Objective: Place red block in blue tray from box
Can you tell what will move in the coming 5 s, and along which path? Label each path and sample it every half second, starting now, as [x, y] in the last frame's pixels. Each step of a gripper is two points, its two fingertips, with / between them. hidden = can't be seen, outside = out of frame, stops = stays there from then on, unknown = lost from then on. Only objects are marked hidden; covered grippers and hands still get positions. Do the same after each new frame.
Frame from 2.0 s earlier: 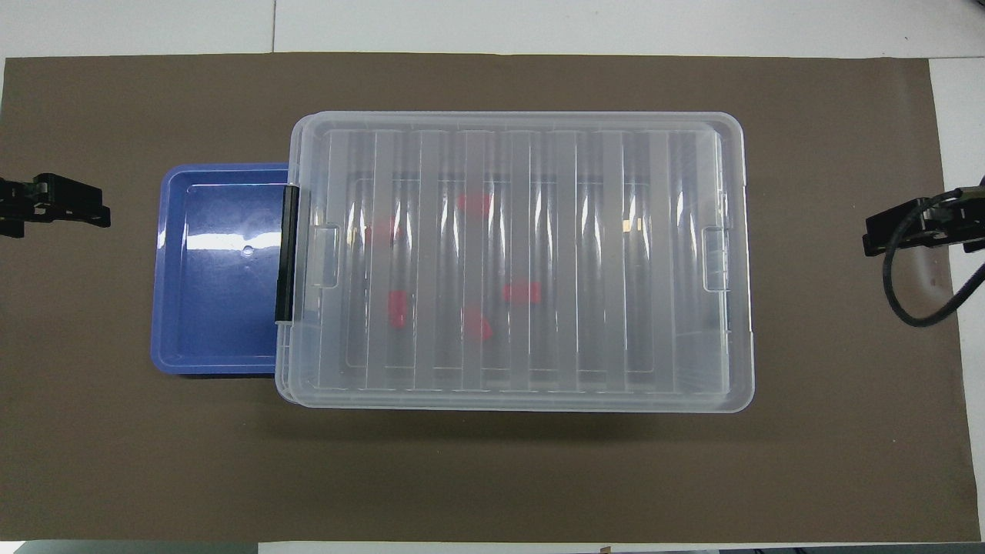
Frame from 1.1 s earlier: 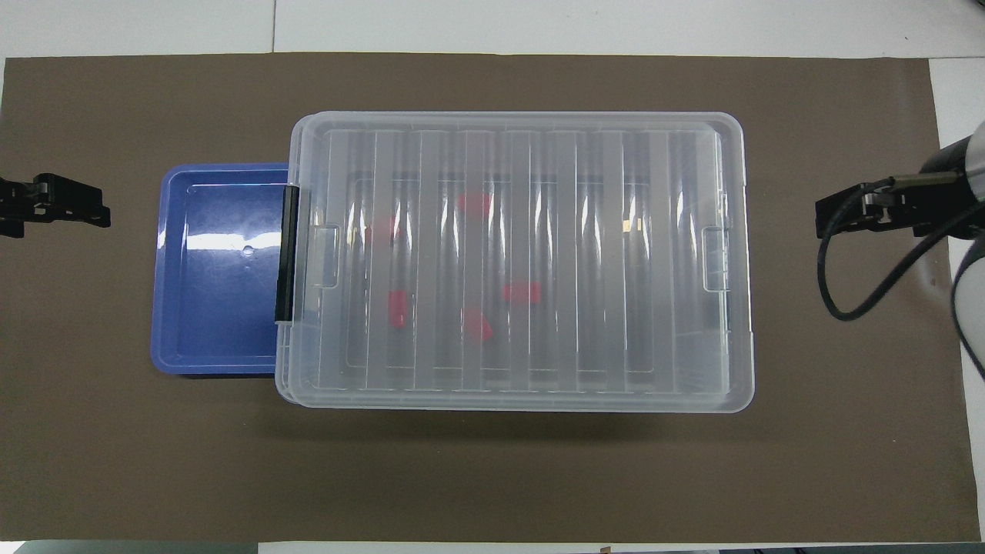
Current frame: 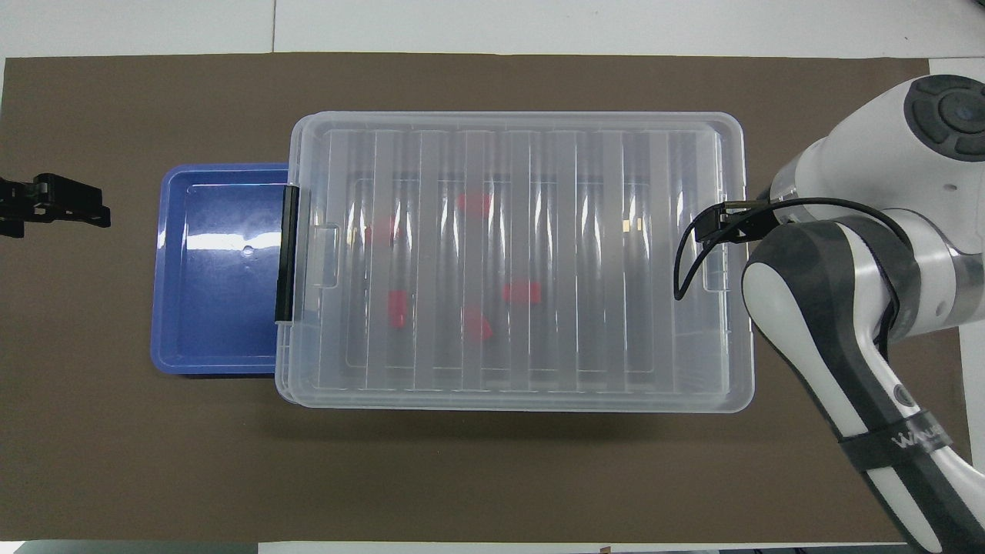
clear plastic box lid: [517, 260] [517, 260] [530, 260] [553, 260] [593, 260] [620, 260] [639, 262] [661, 262] [673, 263] stops
robot's left gripper: [96, 214]/[14, 225] [96, 214]/[14, 225] [96, 214]/[14, 225] [96, 214]/[14, 225] [99, 219]/[18, 230] [175, 220]/[96, 223] [277, 235]/[203, 238] [332, 260]/[264, 262] [383, 274]/[318, 280] [411, 284]/[352, 290] [413, 289]/[359, 296]
robot's right gripper: [776, 242]/[709, 241] [777, 253]/[710, 253] [802, 253]/[736, 256] [833, 248]/[768, 255] [867, 242]/[802, 254] [892, 237]/[829, 252] [919, 239]/[856, 255] [935, 240]/[873, 259] [944, 242]/[882, 261] [946, 240]/[883, 259] [966, 221]/[897, 241]

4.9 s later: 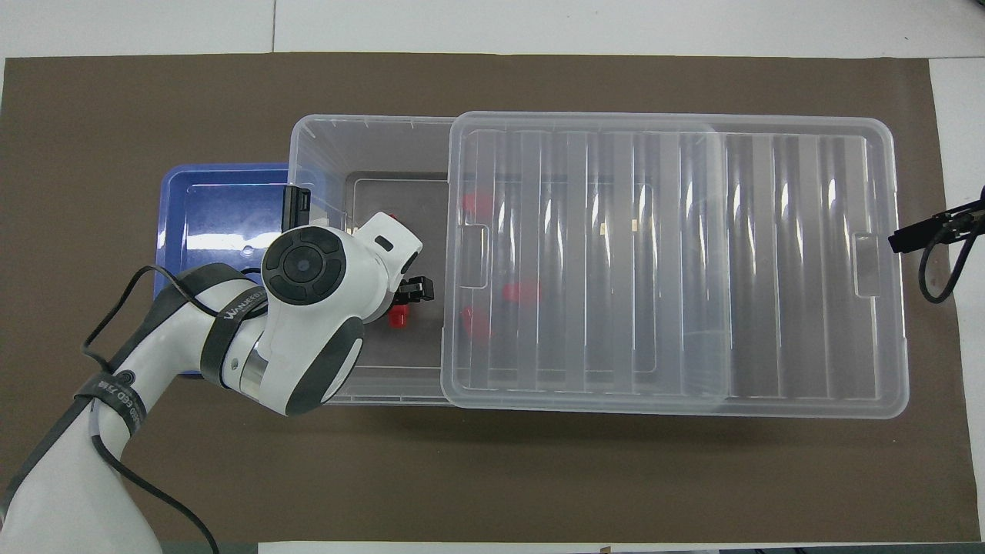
clear plastic box lid: [673, 263] [673, 263] [673, 263] [673, 263] [673, 263] [673, 263] [673, 263] [673, 263] [673, 263] [659, 263] [630, 262]
red block: [397, 308] [397, 308] [393, 308] [376, 308] [345, 303] [243, 277] [222, 262] [241, 257] [238, 252] stops
robot's left gripper: [412, 288]/[357, 296] [418, 290]/[370, 298] [411, 298]/[380, 304] [396, 295]/[375, 301] [342, 289]/[318, 297] [219, 255]/[193, 259] [233, 256]/[211, 258] [250, 246]/[230, 247] [254, 245]/[211, 247] [229, 237]/[170, 240] [178, 219]/[106, 222]
robot's right gripper: [965, 222]/[898, 242] [967, 221]/[885, 237] [946, 235]/[859, 245] [953, 241]/[864, 250] [952, 243]/[863, 250] [965, 225]/[875, 230] outside/[958, 230] [932, 248]/[932, 248] [916, 256]/[915, 256] [892, 256]/[891, 256] [859, 253]/[859, 253]

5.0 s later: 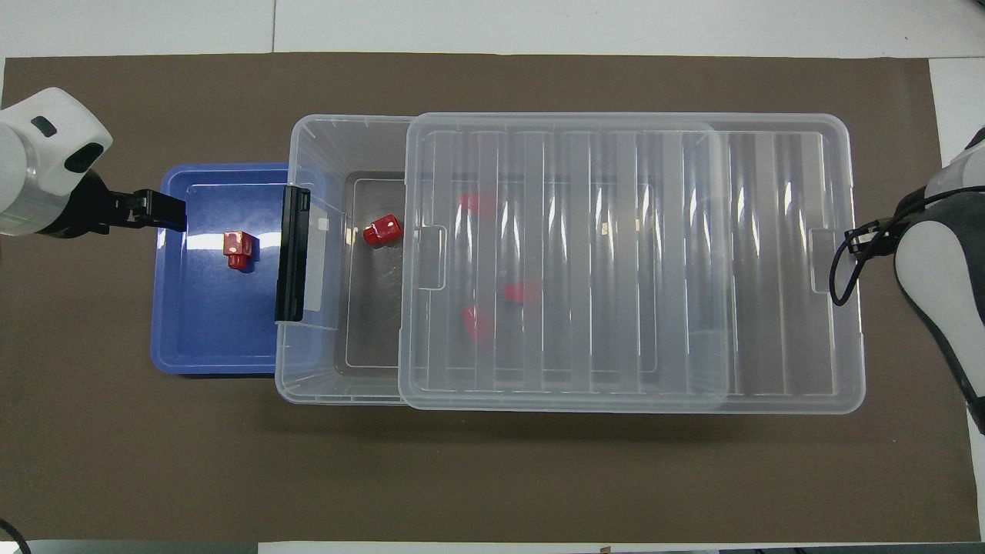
clear plastic box lid: [630, 262] [613, 262] [594, 262] [571, 262] [554, 262] [543, 262] [540, 262] [532, 262] stops
robot's left gripper: [176, 218]/[104, 222] [119, 218]/[38, 226] [111, 222]/[32, 232] stops
robot's right gripper: [858, 253]/[857, 253] [839, 253]/[838, 253] [818, 253]/[817, 253] [796, 254]/[795, 254] [783, 254]/[782, 254] [768, 256]/[768, 256] [767, 256]/[767, 256] [762, 256]/[762, 256] [755, 257]/[754, 257] [761, 261]/[760, 261] [793, 257]/[782, 258]

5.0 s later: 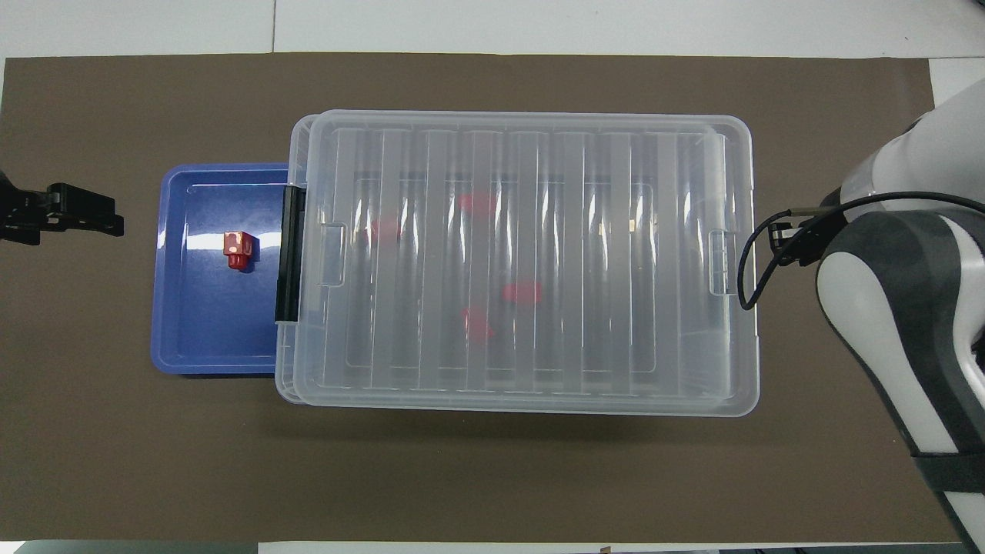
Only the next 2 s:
robot's right gripper: [795, 257]/[782, 257] [915, 239]/[835, 238] [946, 241]/[857, 238] stops

